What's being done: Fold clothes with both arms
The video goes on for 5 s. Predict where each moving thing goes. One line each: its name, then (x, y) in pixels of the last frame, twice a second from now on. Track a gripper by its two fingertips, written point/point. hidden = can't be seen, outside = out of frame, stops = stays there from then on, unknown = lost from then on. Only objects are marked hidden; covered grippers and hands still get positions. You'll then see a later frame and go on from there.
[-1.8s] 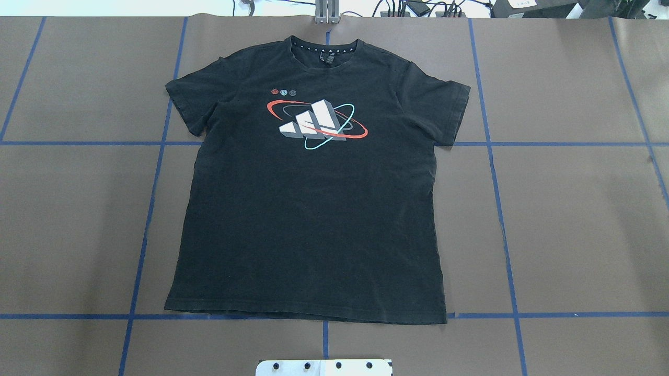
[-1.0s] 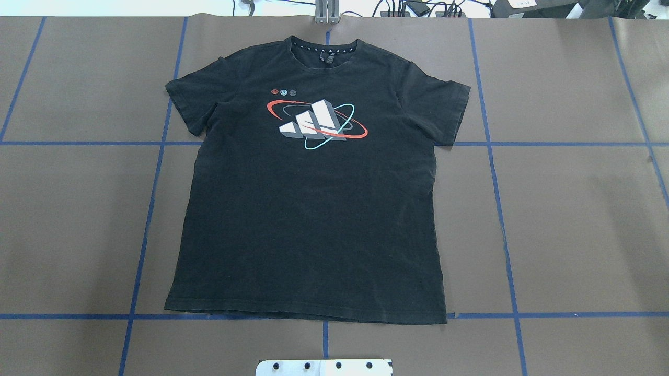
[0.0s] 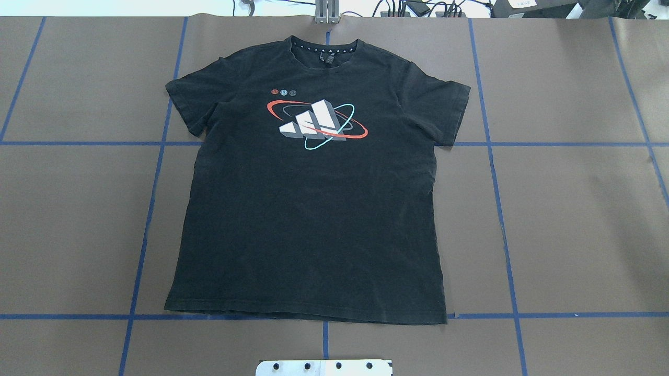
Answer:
robot's left gripper: outside outside outside outside/(1, 60) stops
robot's right gripper: outside (615, 69)/(650, 59) (503, 68)/(540, 62) (463, 70)/(496, 67) (455, 79)/(486, 76) (449, 91)/(478, 87) (453, 92)/(477, 89) (458, 91)/(468, 90) (460, 83)/(460, 83) (442, 71)/(442, 71) (385, 67)/(385, 67)

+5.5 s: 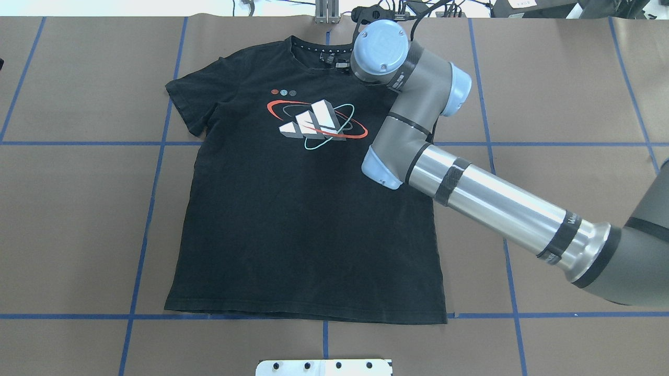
robot's right gripper: (360, 75)/(360, 75) (350, 86)/(351, 86) (349, 71)/(370, 73) (388, 59)/(422, 62) (403, 74)/(433, 78) (396, 91)/(420, 95) (401, 93)/(408, 94) (404, 88)/(405, 88) (396, 86)/(398, 86) (377, 106)/(379, 106) (373, 130)/(393, 126)

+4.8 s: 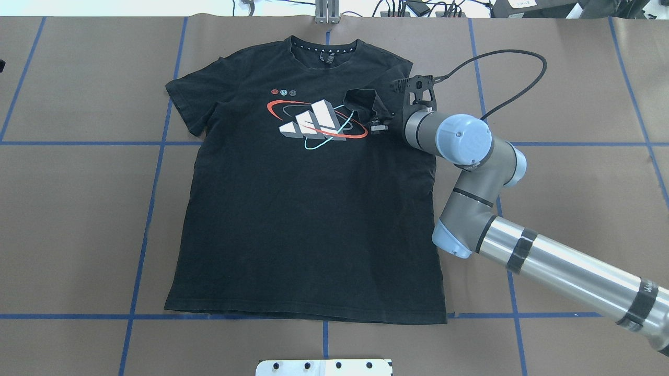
robot's left gripper: outside/(3, 67) outside/(6, 67) (13, 44)/(49, 62) (84, 48)/(119, 60) (137, 70)/(171, 75) (155, 81)/(185, 85) (162, 82)/(183, 85) (174, 82)/(176, 82) (184, 74)/(184, 74) (209, 65)/(209, 65) (263, 79)/(263, 79)
robot's right gripper: (375, 120)/(382, 118) (371, 137)/(401, 130) (400, 107)/(435, 103) (473, 80)/(508, 76) (538, 83)/(572, 77) (545, 83)/(580, 76) stops

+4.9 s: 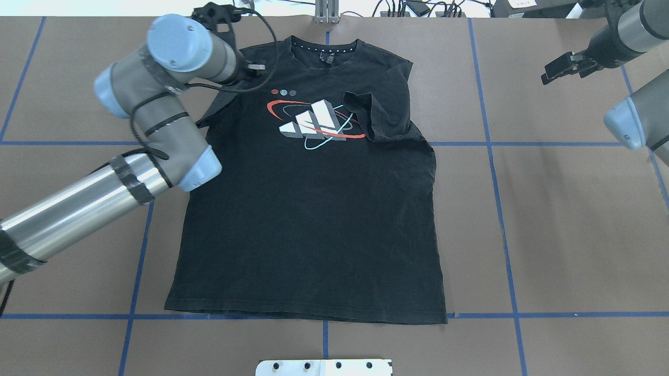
robot's left gripper: (252, 77)/(252, 77) (281, 83)/(281, 83) (264, 86)/(281, 86) (223, 99)/(260, 104) (200, 149)/(237, 154) (182, 215)/(218, 220) (176, 262)/(211, 266) (169, 281)/(204, 285) (160, 289)/(196, 294) (169, 296)/(194, 299) (167, 298)/(190, 301)
robot's right gripper: (543, 81)/(578, 74) (543, 81)/(578, 74) (537, 77)/(571, 71) (500, 91)/(537, 90) (475, 162)/(514, 163) (454, 232)/(495, 235) (445, 263)/(486, 267) stops

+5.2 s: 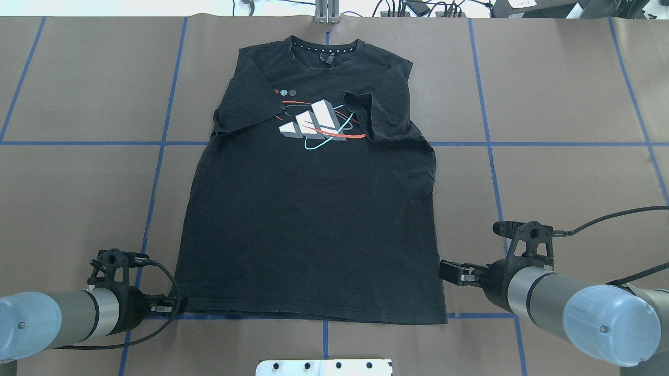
black printed t-shirt: (314, 188) (314, 188) (314, 188) (314, 188) (314, 188) (314, 188) (314, 188) (314, 188) (315, 189) (314, 187) (314, 211)
robot's left gripper: (166, 299)/(188, 301) (172, 300)/(182, 301) (180, 299)/(181, 299) (182, 300)/(182, 300) (182, 300)/(183, 300) (183, 300)/(183, 300) (185, 300)/(185, 300) (186, 300)/(186, 300) (187, 303)/(188, 303) (183, 300)/(184, 300) (167, 309)/(168, 309)
robot's right gripper: (443, 265)/(484, 268) (443, 265)/(484, 269) (440, 275)/(480, 277) (432, 299)/(471, 300) (423, 306)/(454, 307) (423, 308)/(450, 308) (428, 310)/(442, 310) (435, 311)/(435, 311) (433, 310)/(434, 310) (441, 280)/(442, 280) (460, 297)/(461, 297)

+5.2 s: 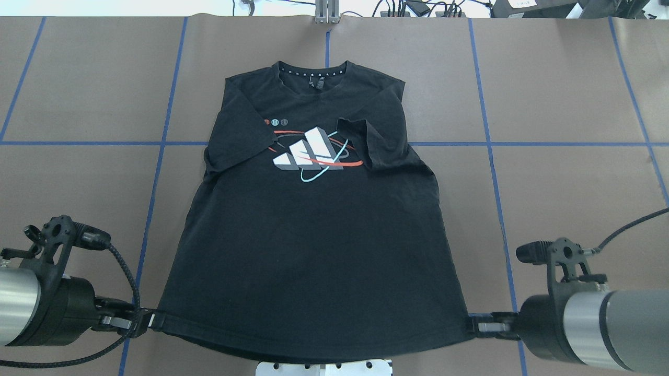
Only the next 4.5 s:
black printed t-shirt: (314, 222) (317, 232) (317, 189) (314, 169) (314, 155) (314, 148) stops
robot's left gripper: (164, 316)/(164, 316) (169, 302)/(169, 302) (190, 193)/(190, 193) (182, 132)/(183, 132) (183, 94)/(183, 94) (186, 75)/(187, 75) (193, 69)/(194, 70) (196, 82)/(197, 82) (191, 82)/(203, 85) (159, 102)/(192, 114)
robot's right gripper: (466, 319)/(467, 319) (473, 310)/(474, 310) (443, 216)/(444, 217) (428, 138)/(429, 138) (440, 88)/(441, 88) (432, 63)/(433, 64) (432, 64)/(433, 64) (435, 82)/(436, 82) (425, 81)/(450, 85) (429, 86)/(466, 91)

